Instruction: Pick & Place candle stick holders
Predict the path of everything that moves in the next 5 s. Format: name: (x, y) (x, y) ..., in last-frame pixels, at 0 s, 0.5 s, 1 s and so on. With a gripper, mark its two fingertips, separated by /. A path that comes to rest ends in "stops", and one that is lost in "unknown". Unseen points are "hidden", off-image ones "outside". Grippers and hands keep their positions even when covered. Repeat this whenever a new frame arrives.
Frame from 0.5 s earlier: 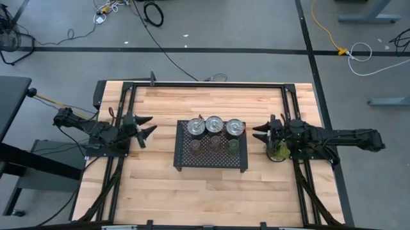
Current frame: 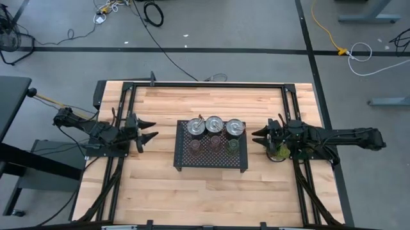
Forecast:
robot's left gripper: (156, 123)/(159, 132) (157, 124)/(159, 132) (158, 122)/(160, 130) (155, 111)/(159, 117) stops
robot's right gripper: (252, 139)/(252, 134) (252, 139)/(252, 134) (259, 135)/(257, 130) (259, 140)/(258, 134) stops

